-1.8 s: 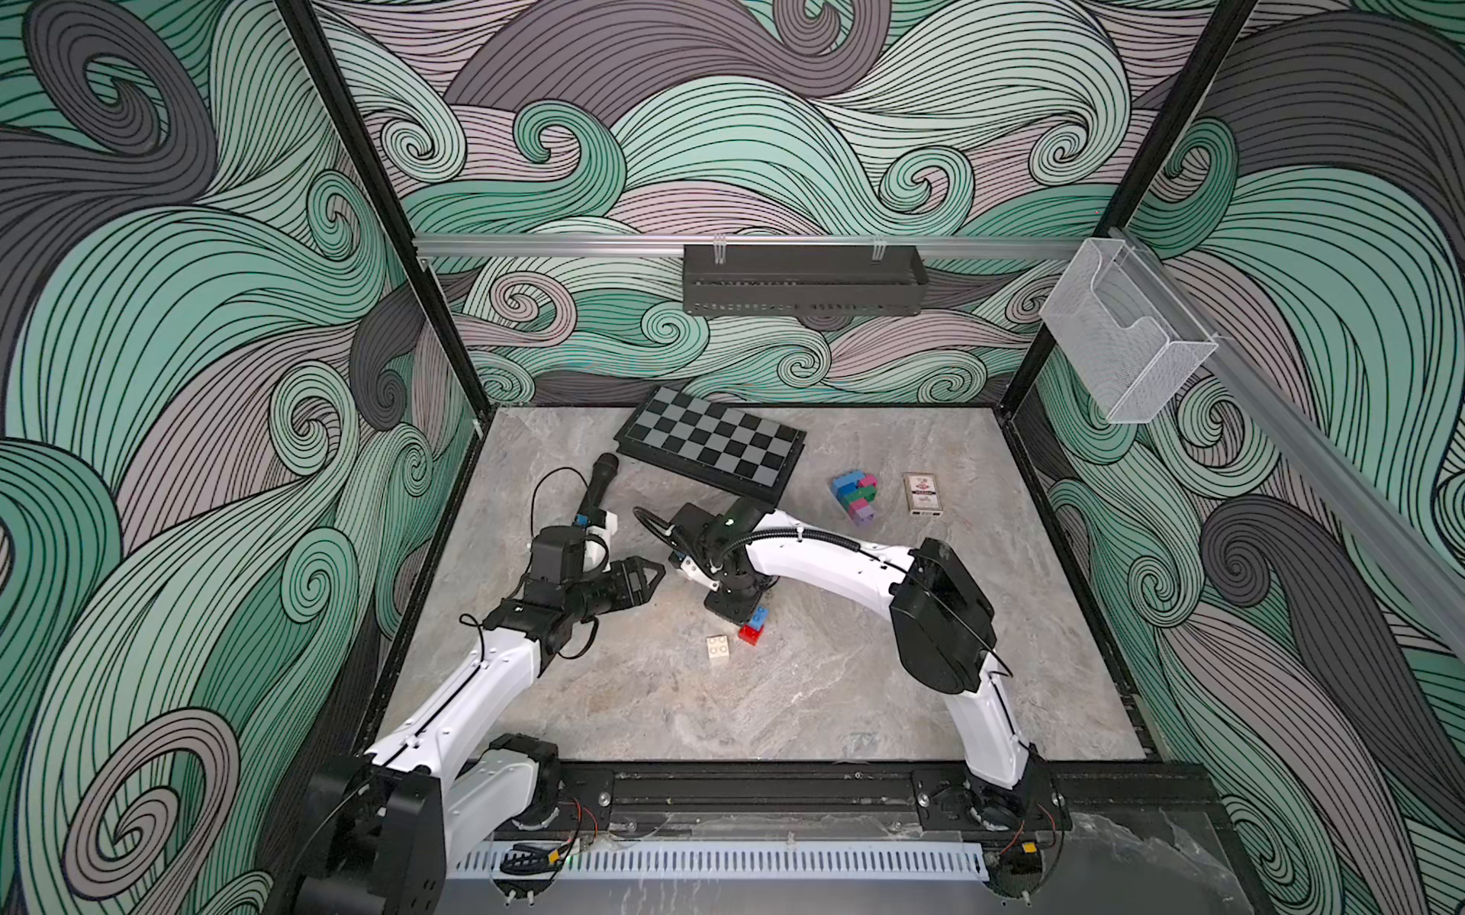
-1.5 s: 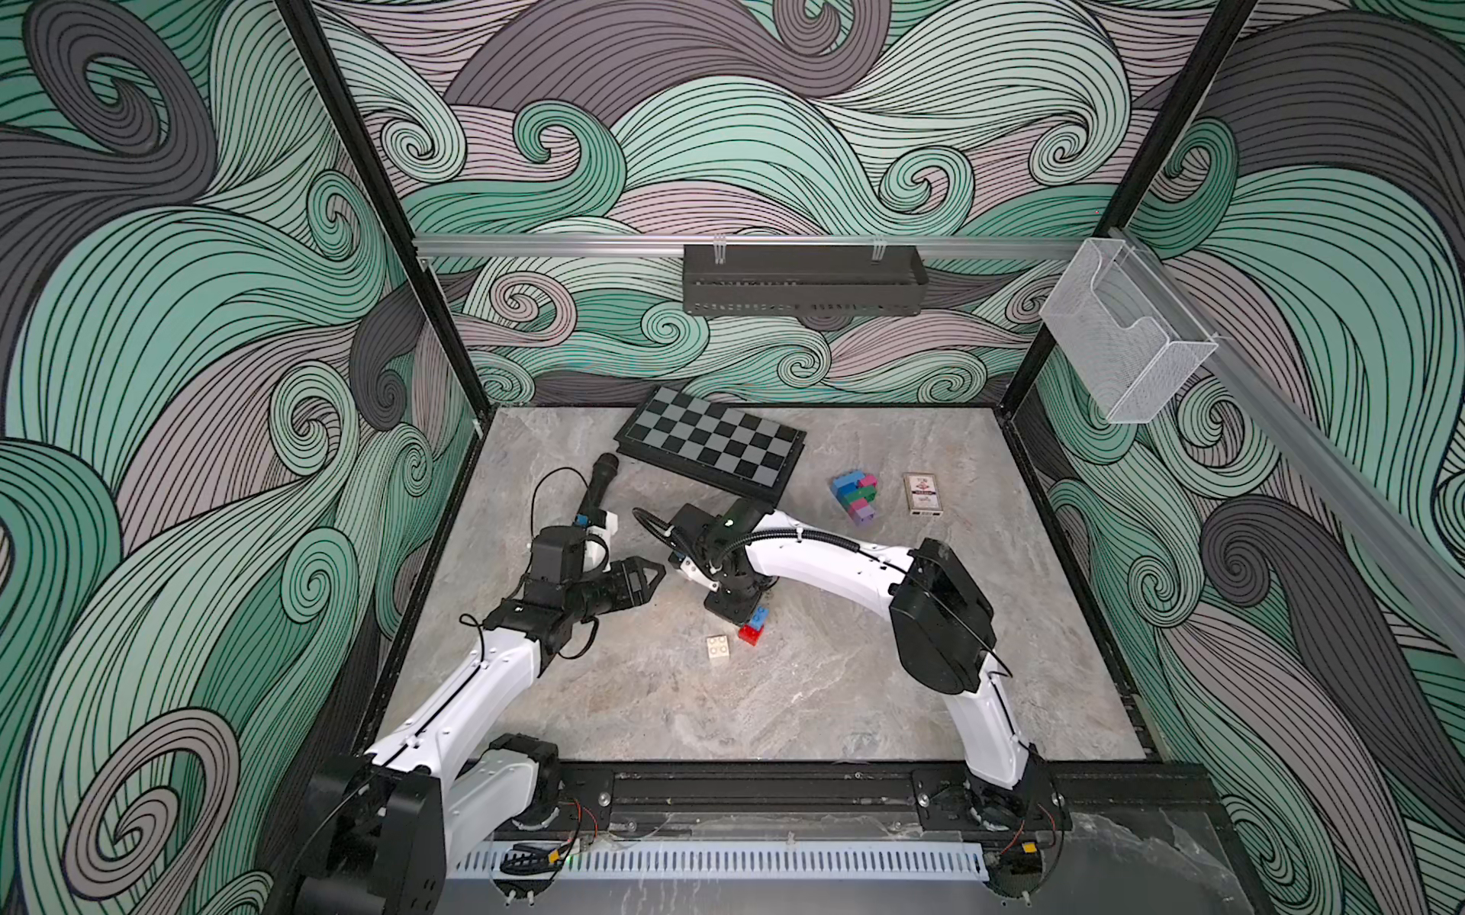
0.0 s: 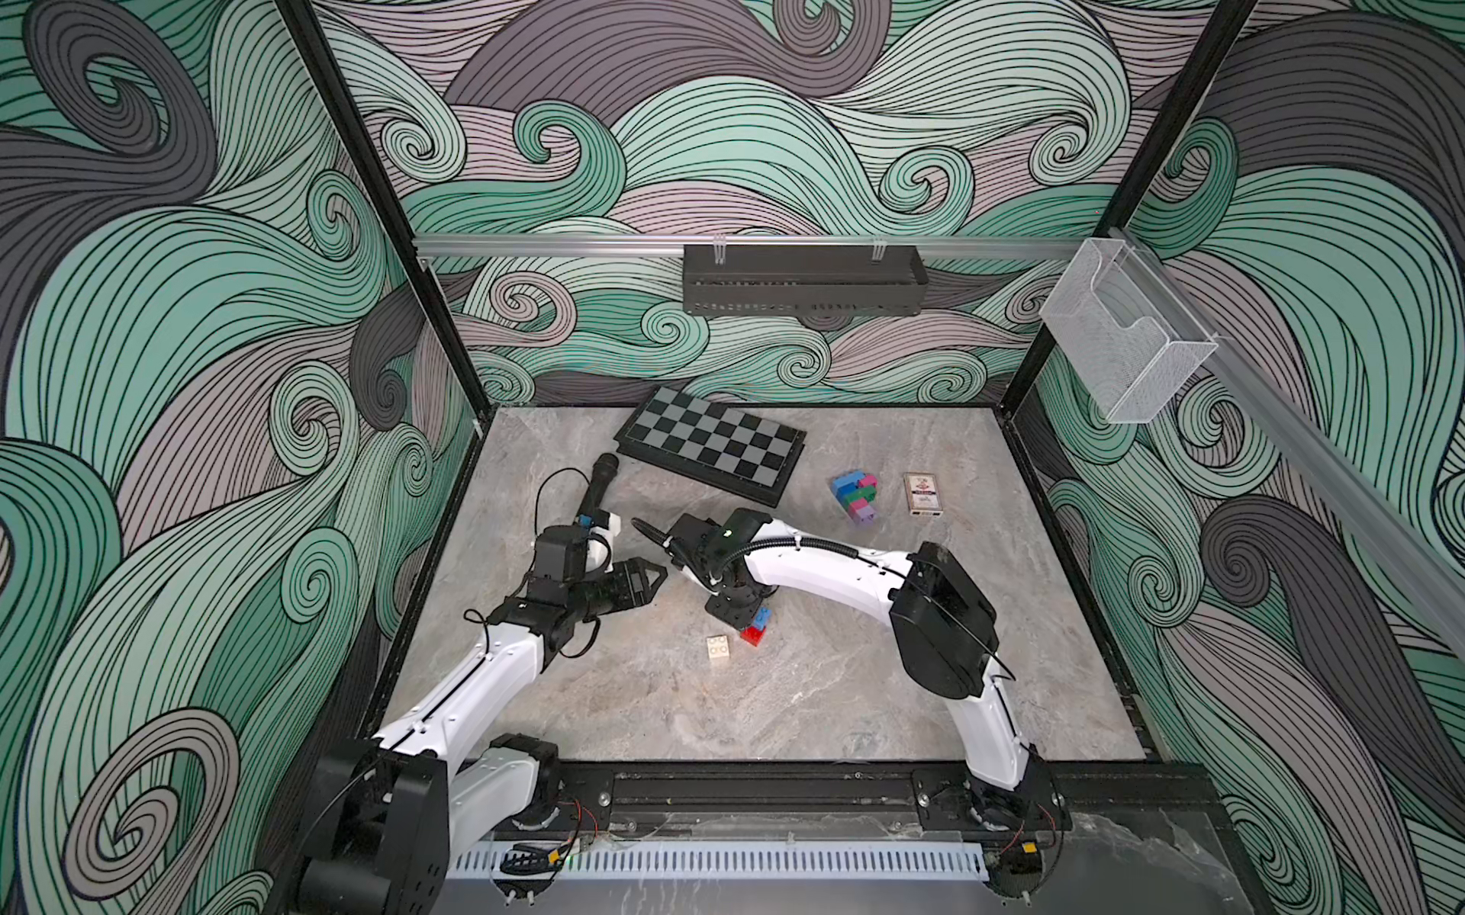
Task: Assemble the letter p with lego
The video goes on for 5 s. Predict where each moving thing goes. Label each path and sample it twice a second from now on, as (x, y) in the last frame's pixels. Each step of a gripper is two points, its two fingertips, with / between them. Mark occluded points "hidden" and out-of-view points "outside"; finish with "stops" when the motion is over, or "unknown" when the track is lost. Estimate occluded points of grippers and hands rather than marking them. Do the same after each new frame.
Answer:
robot's right gripper: (743, 616)/(753, 599) (743, 616)/(753, 601) (743, 614)/(753, 599) (750, 639)/(771, 607) (751, 631)/(773, 600) (750, 640)/(770, 616) (754, 633)/(766, 619) (779, 646)/(791, 631) stops

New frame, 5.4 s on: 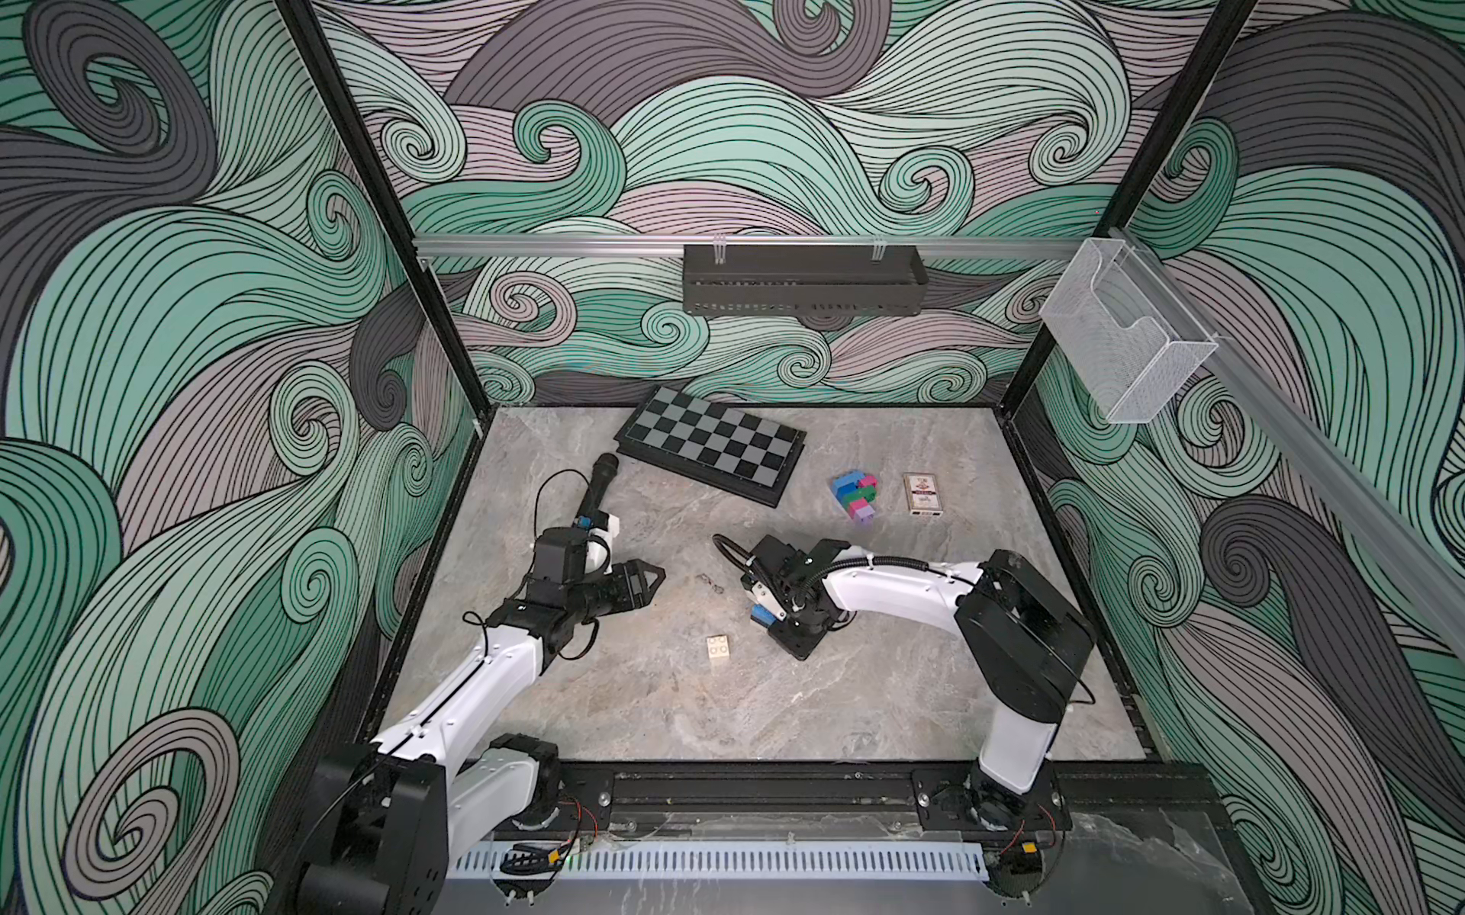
robot's right gripper: (792, 649)/(805, 633) (789, 648)/(808, 627) (786, 642)/(802, 623) (792, 642)/(804, 628) (792, 649)/(814, 625) (768, 620)/(788, 599) (766, 615)/(777, 601) (743, 607)/(750, 591) (741, 610)/(756, 580) (795, 636)/(820, 608) (797, 643)/(820, 620)

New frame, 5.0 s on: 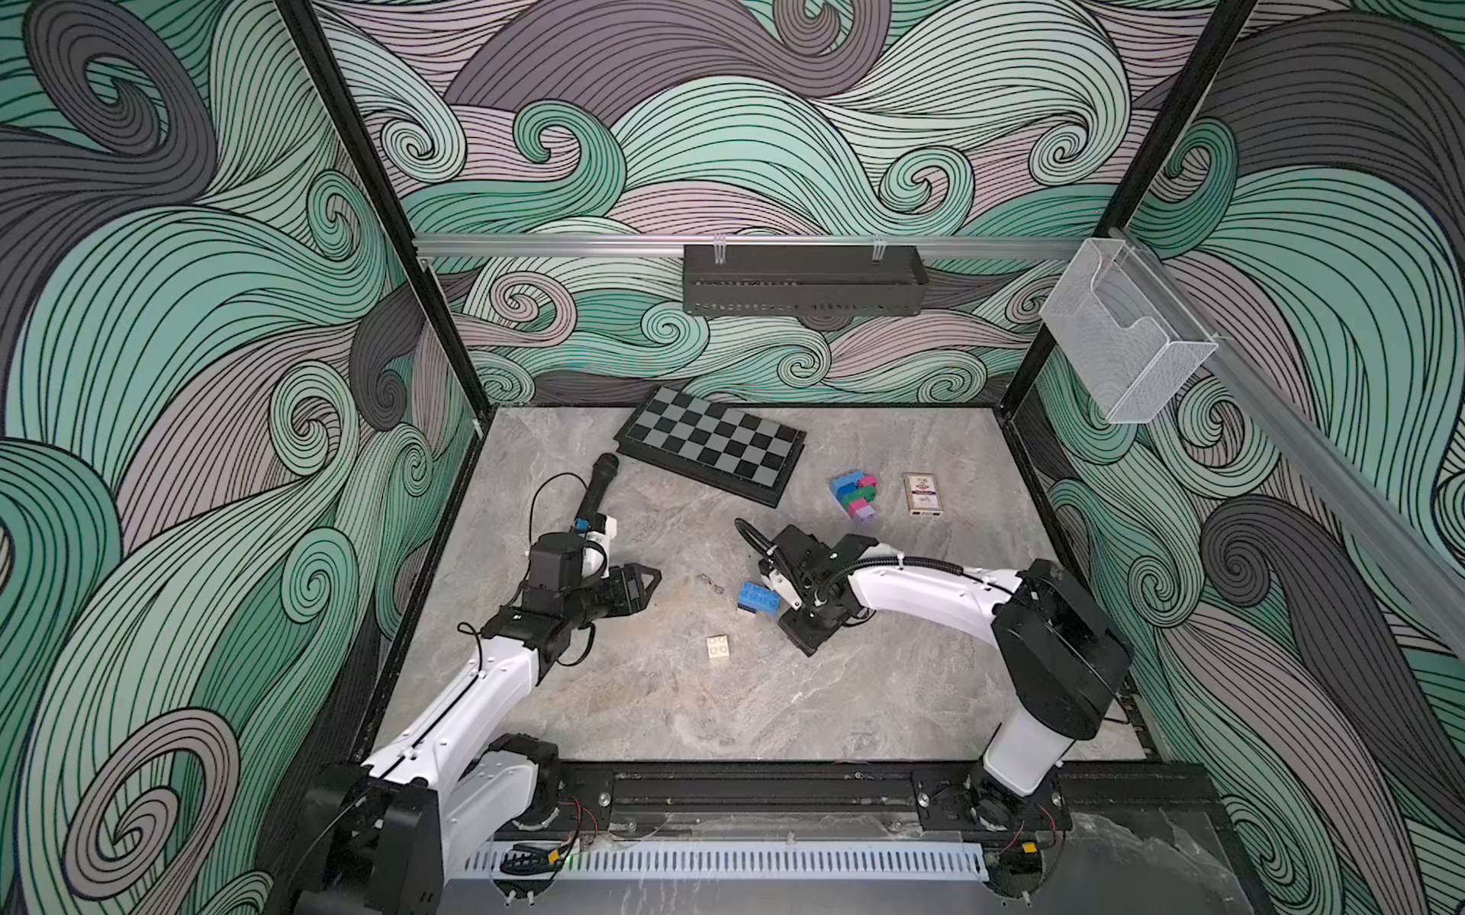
robot's right gripper: (797, 643)/(820, 620) (797, 644)/(814, 627) (802, 633)/(814, 620) (769, 563)/(778, 546) (753, 593)/(758, 576) (752, 595)/(757, 578) (752, 597)/(757, 581) (752, 596)/(758, 580) (751, 597)/(757, 580) (750, 598)/(757, 582) (747, 611)/(758, 583)

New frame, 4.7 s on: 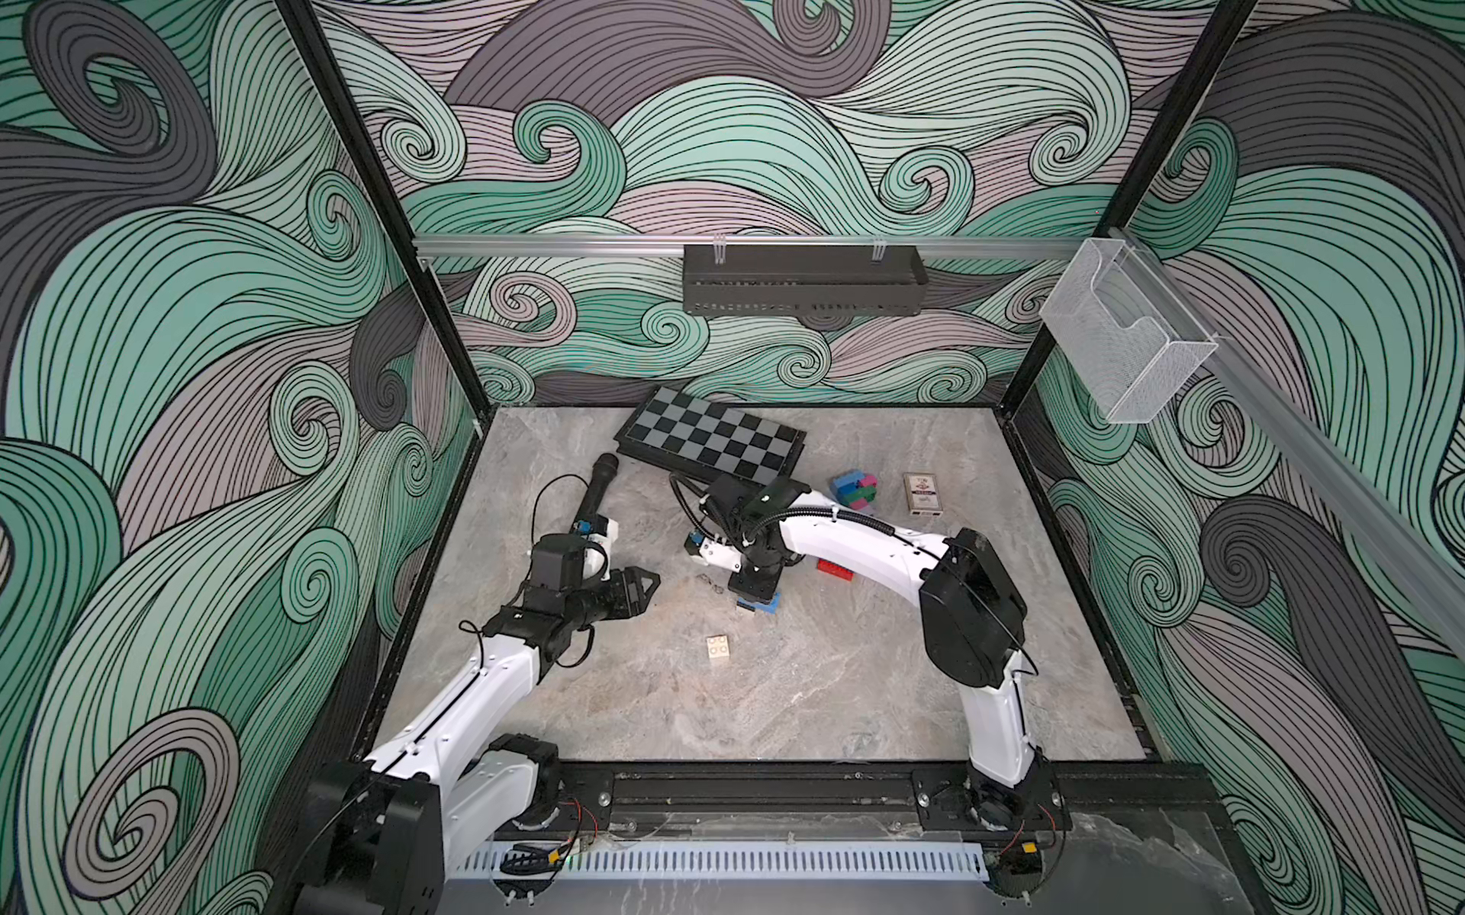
robot's left gripper: (632, 582)/(657, 579) (632, 582)/(657, 580) (631, 582)/(656, 580) (630, 582)/(656, 579) (611, 590)/(639, 585) (596, 596)/(626, 588) (596, 597)/(625, 589) (596, 597)/(626, 589) (596, 597)/(626, 589) (596, 597)/(626, 589) (610, 594)/(629, 590)
robot's right gripper: (750, 598)/(757, 582) (740, 611)/(755, 574) (770, 608)/(790, 569) (771, 597)/(794, 560) (746, 646)/(781, 618) (712, 670)/(749, 652) (706, 654)/(735, 641) (711, 651)/(735, 640) stops

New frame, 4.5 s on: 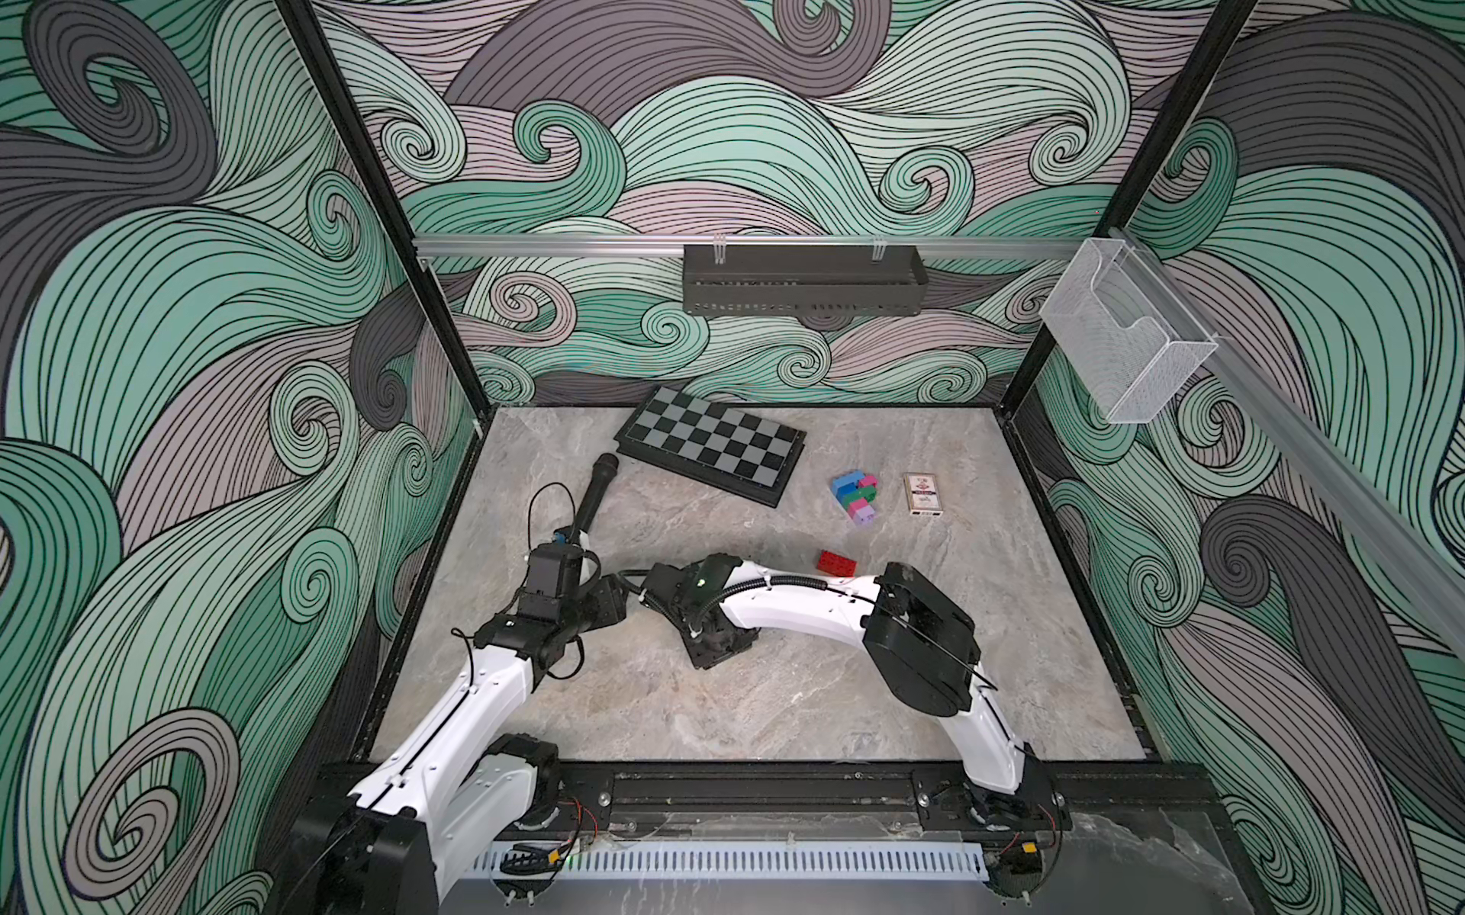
robot's left gripper: (596, 597)/(626, 589) (610, 594)/(629, 590) (690, 552)/(693, 552) (749, 571)/(751, 571) stops
robot's right gripper: (713, 652)/(732, 643) (720, 652)/(737, 643) (787, 576)/(805, 572) (822, 562)/(840, 561) (820, 567)/(837, 565) (817, 574)/(834, 573) (789, 569)/(806, 566) (781, 577)/(797, 573) stops

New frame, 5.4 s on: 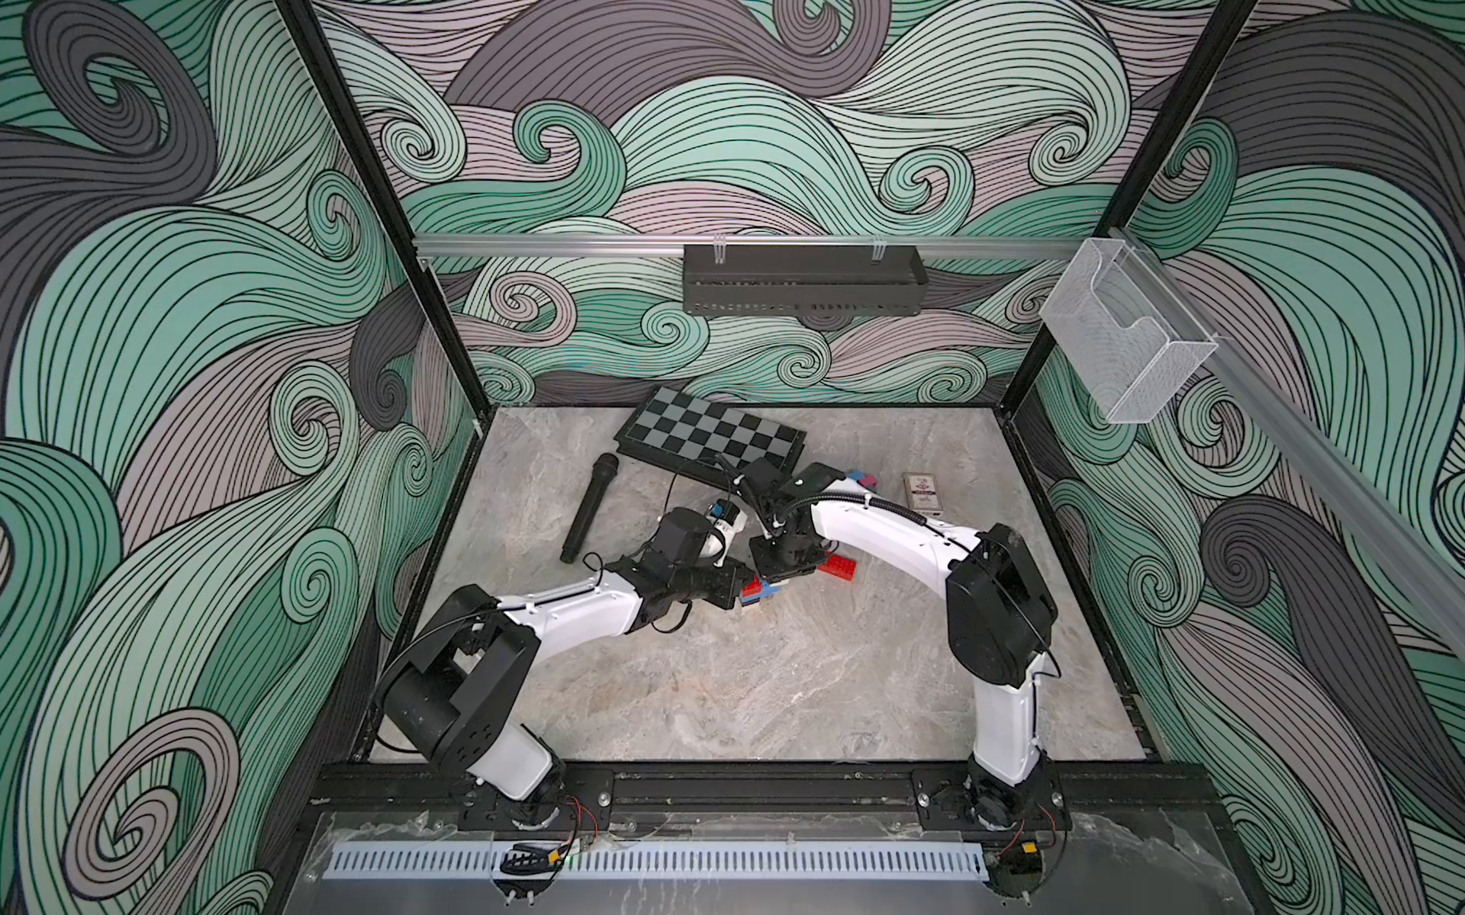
robot's left gripper: (748, 579)/(749, 579) (748, 578)/(750, 579) (748, 579)/(749, 579) (748, 579)/(749, 579) (748, 578)/(750, 579) (750, 577)/(752, 578) (747, 573)/(759, 579) (726, 564)/(755, 594) stops
robot's right gripper: (771, 578)/(787, 574) (771, 580)/(787, 574) (767, 581)/(792, 573) (764, 582)/(793, 573) (767, 570)/(799, 560) (780, 564)/(813, 554) (783, 566)/(814, 557) (821, 547)/(857, 537) (848, 551)/(890, 538) stops

